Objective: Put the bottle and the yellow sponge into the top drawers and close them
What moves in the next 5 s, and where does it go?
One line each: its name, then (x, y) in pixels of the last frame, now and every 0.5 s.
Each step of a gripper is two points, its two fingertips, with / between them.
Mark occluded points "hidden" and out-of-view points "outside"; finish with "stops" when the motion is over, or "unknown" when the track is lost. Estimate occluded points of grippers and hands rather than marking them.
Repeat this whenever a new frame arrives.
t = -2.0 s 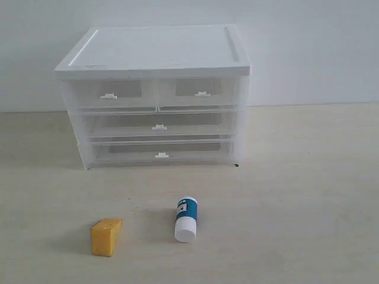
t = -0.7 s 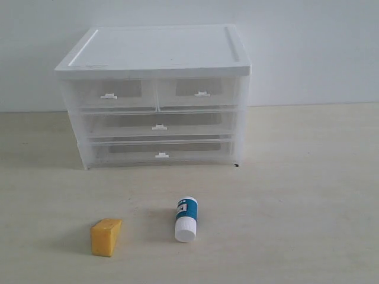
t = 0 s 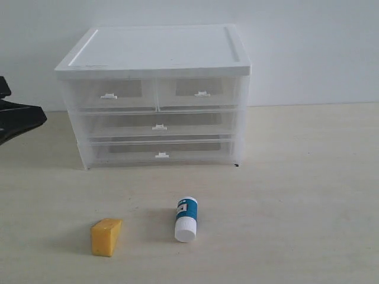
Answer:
robot's left gripper: (38, 113)/(39, 112) (32, 117)/(34, 116) (36, 101)/(37, 101) (50, 96)/(51, 95) (59, 93)/(61, 92) (53, 79)/(55, 78) (75, 105)/(77, 104) (71, 94)/(73, 93) (76, 98)/(77, 98) stops
robot's right gripper: outside outside outside outside (254, 119)/(254, 119) (220, 106)/(220, 106) (217, 103)/(217, 103) (206, 93)/(215, 106) (207, 89)/(215, 103) (203, 92)/(209, 107) (204, 89)/(210, 103)

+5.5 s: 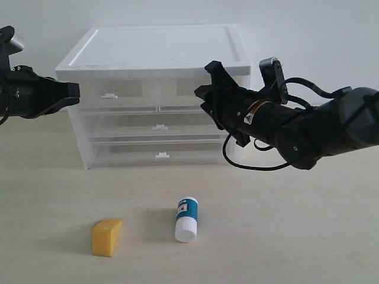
small clear plastic drawer: (198, 92) (198, 92) (198, 92) (199, 93) (202, 98) (201, 99) (197, 99) (195, 98) (194, 97) (194, 100) (195, 103)
robot's left gripper: (75, 96)/(76, 96) (75, 96)/(76, 96) (75, 96)/(76, 96) (74, 96)/(76, 96) (74, 96)/(76, 96) (81, 94)/(82, 94) (123, 95)/(125, 95) (139, 107)/(141, 107) (147, 100)/(149, 100) (149, 105)/(151, 105) (149, 105)/(150, 105)
robot's right gripper: (200, 91)/(206, 105) (202, 94)/(204, 98) (201, 95)/(202, 97) (199, 98)/(200, 100) (205, 107)/(206, 108) (203, 109)/(203, 110) (197, 107)/(198, 108) (196, 108)/(197, 109) (193, 111)/(193, 112) (191, 115)/(192, 116) (189, 120)/(190, 121)

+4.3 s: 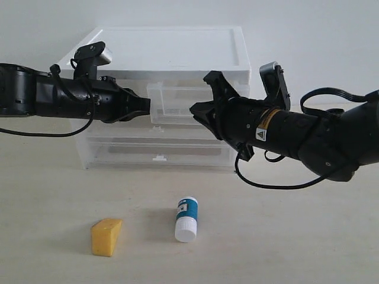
small clear plastic drawer: (194, 99) (195, 102) (195, 105) (195, 108) (195, 111) (195, 113) (199, 114) (205, 115) stops
robot's left gripper: (149, 106)/(151, 106) (149, 105)/(150, 105) (149, 106)/(150, 106) (149, 105)/(150, 105) (144, 104)/(145, 104) (144, 104)/(145, 105) (143, 104)/(144, 104) (129, 99)/(131, 99) (115, 89)/(116, 89) (112, 97)/(114, 97) (99, 101)/(101, 101)
robot's right gripper: (191, 113)/(191, 115) (190, 119)/(191, 120) (189, 123)/(190, 124) (188, 128)/(188, 129) (188, 132)/(188, 133) (187, 138)/(187, 139) (183, 139)/(186, 143) (169, 139)/(182, 156) (163, 163)/(179, 176) (171, 173)/(188, 186) (201, 226)/(222, 234)

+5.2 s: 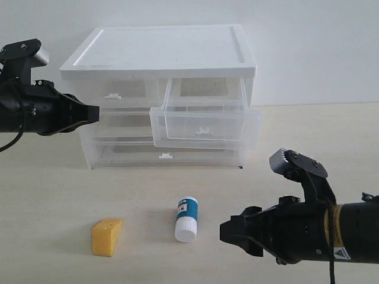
white bottle with teal label: (187, 219) (187, 219) (187, 219) (190, 220) (187, 201) (177, 155) (168, 108) (194, 58) (210, 75) (201, 96) (203, 107)
robot's left gripper: (94, 113)/(96, 113) (88, 129)/(90, 129) (88, 128)/(89, 128) (92, 129)/(94, 129) (92, 129)/(94, 129) (90, 129)/(92, 129) (90, 129)/(92, 129) (92, 133)/(94, 133) stops
robot's right gripper: (218, 235)/(241, 239) (183, 202)/(210, 200) (172, 207)/(198, 205) (170, 214)/(195, 212) (175, 225)/(195, 223) (152, 215)/(174, 210) (151, 117)/(175, 111) (182, 64)/(205, 52) (202, 83)/(219, 68) (191, 103)/(206, 89) (190, 98)/(209, 84)

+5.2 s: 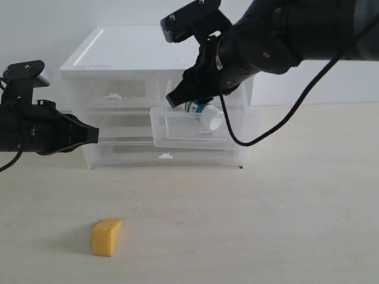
white bottle with teal label: (204, 112) (204, 112) (204, 112) (204, 112) hidden hidden hidden hidden hidden hidden (207, 86)
small clear plastic drawer: (205, 115) (205, 115) (205, 115) (206, 114) (209, 111) (212, 108) (210, 101) (209, 97) (207, 93) stops
robot's right gripper: (192, 91)/(212, 79) (222, 78)/(251, 74) (200, 147)/(229, 144) (194, 155)/(221, 151) (196, 142)/(222, 136) (190, 116)/(216, 112) (192, 115)/(217, 110) (195, 96)/(219, 94) (189, 96)/(211, 95) (189, 89)/(211, 89) (208, 95)/(226, 93)

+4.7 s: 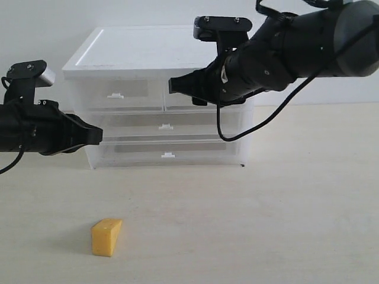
robot's left gripper: (99, 133)/(101, 133) (99, 133)/(101, 133) (103, 132)/(104, 133) (101, 132)/(103, 133) (98, 127)/(99, 128) (117, 140)/(118, 139) (99, 116)/(100, 115) (84, 103)/(85, 101) (93, 110)/(94, 109) (94, 109)/(101, 93) (109, 110)/(116, 94)
robot's right gripper: (194, 97)/(216, 97) (225, 90)/(225, 90) stops

